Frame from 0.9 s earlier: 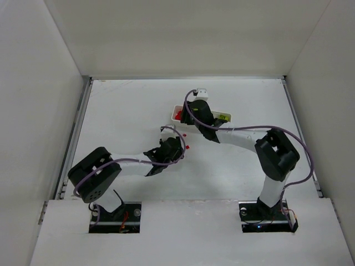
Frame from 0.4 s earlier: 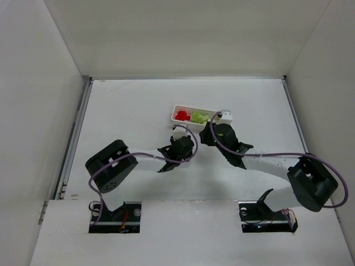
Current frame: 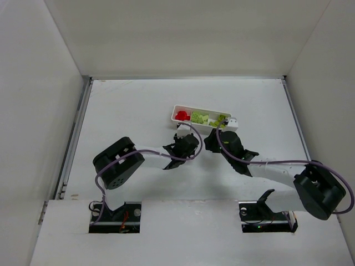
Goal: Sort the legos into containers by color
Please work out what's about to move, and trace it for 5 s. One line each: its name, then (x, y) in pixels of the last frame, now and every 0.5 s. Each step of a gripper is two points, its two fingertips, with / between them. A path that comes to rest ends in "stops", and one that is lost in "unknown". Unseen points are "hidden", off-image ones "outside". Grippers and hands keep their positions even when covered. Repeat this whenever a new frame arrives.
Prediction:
robot's left gripper: (186, 145)/(191, 145) (186, 145)/(191, 145) (186, 146)/(189, 146) (183, 123)/(186, 123) (177, 115)/(185, 114) (154, 126)/(161, 123) (143, 138)/(150, 135) (142, 139)/(150, 136) (139, 140)/(149, 136) (137, 144)/(152, 137) (140, 148)/(157, 141)
robot's right gripper: (205, 139)/(212, 140) (208, 138)/(215, 139) (210, 138)/(218, 139) (210, 144)/(217, 146) (202, 154)/(209, 155) (179, 156)/(186, 155) (172, 151)/(178, 150) (172, 148)/(177, 147) (173, 150)/(176, 149) (180, 136)/(183, 136) (183, 112)/(186, 112)

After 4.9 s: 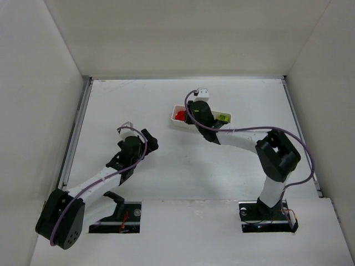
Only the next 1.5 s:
robot's right gripper: (185, 113)/(188, 113) (181, 113)/(188, 113) (213, 126)/(225, 127) (238, 140)/(252, 149)

